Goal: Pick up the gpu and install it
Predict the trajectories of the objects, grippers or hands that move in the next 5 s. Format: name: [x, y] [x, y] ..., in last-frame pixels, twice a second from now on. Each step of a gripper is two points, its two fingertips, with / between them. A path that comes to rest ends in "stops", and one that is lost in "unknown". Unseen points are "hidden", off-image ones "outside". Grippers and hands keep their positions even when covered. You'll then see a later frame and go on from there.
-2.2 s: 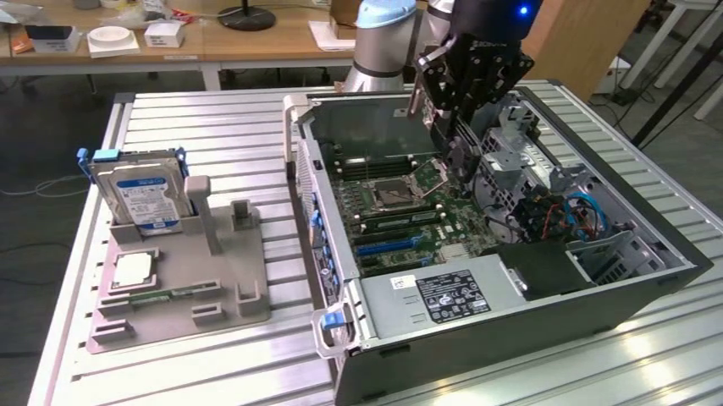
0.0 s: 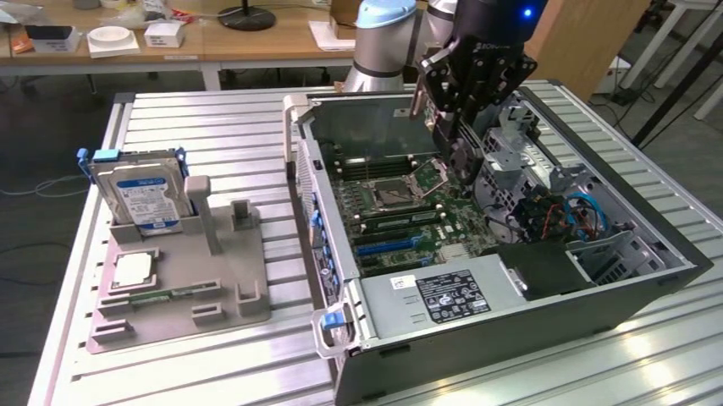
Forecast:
graphics card with black cooler: [447, 140] [446, 141] [444, 142] [443, 143] [441, 144] [438, 147] [435, 150] [432, 155] [429, 158] [426, 162] [424, 166]
gripper: [458, 132]/[446, 133] [457, 133]/[446, 135] [456, 136]/[444, 138] [453, 138]/[443, 141] [451, 141]/[441, 145] [449, 145]/[440, 149] [446, 148]/[438, 153] [444, 151]/[437, 157] [442, 155]/[436, 161] [440, 158]/[435, 165] [437, 162]/[433, 169]

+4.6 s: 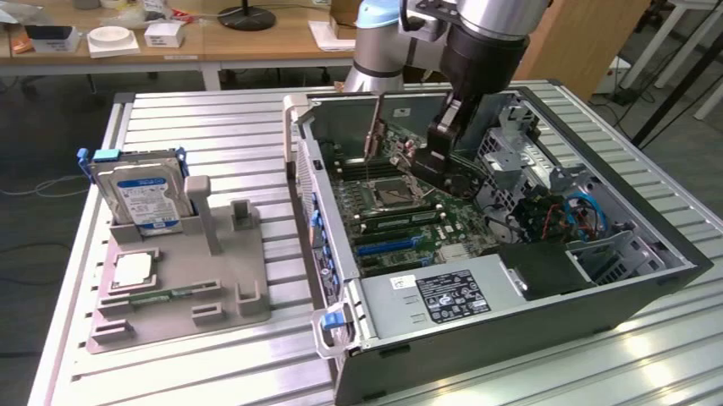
graphics card with black cooler: [426, 162] [423, 166] [422, 170] [420, 173] [419, 176] [417, 180] [416, 183] [415, 186] [414, 189] [413, 194] [412, 198]
gripper: [439, 159]/[434, 166] [437, 162]/[433, 170] [435, 165]/[432, 173] [433, 168]/[432, 176] [431, 170]/[431, 179] [430, 173]/[430, 182] [428, 176]/[430, 185] [426, 179]/[429, 188] [425, 181]/[429, 190] [425, 182]/[429, 190] [424, 187]/[429, 195]

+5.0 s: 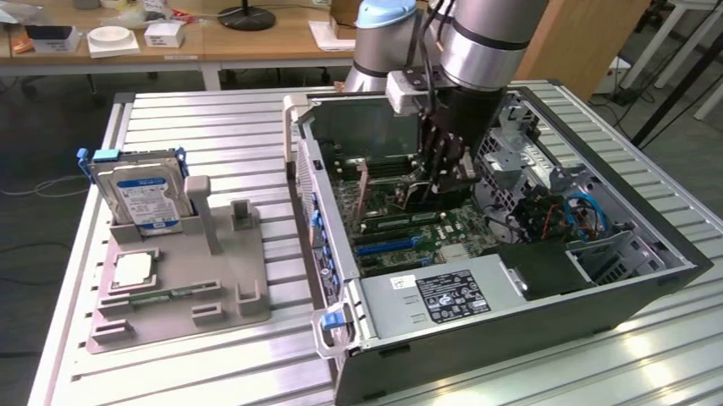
graphics card with black cooler: [412, 198] [411, 201] [410, 204] [407, 207] [402, 211] [398, 215] [396, 218] [394, 221] [392, 224] stops
gripper: [424, 187]/[429, 195] [421, 192]/[426, 201] [420, 194]/[425, 202] [417, 197]/[422, 205] [412, 201]/[416, 210] [407, 206]/[411, 214] [406, 208]/[410, 217] [404, 211]/[409, 219] [400, 214]/[404, 222] stops

